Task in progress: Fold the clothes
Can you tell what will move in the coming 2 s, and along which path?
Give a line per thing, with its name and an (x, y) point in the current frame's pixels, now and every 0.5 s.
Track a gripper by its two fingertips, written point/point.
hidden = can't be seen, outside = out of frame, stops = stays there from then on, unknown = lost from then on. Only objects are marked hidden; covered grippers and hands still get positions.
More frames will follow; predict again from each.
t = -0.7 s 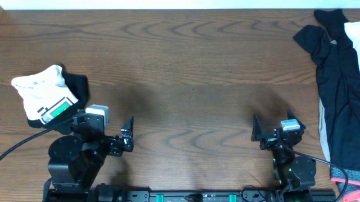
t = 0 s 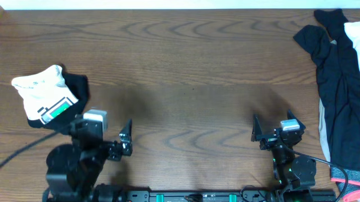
robot's left gripper: (97, 115)/(131, 120) (103, 121)/(133, 124) (104, 113)/(133, 115) stops

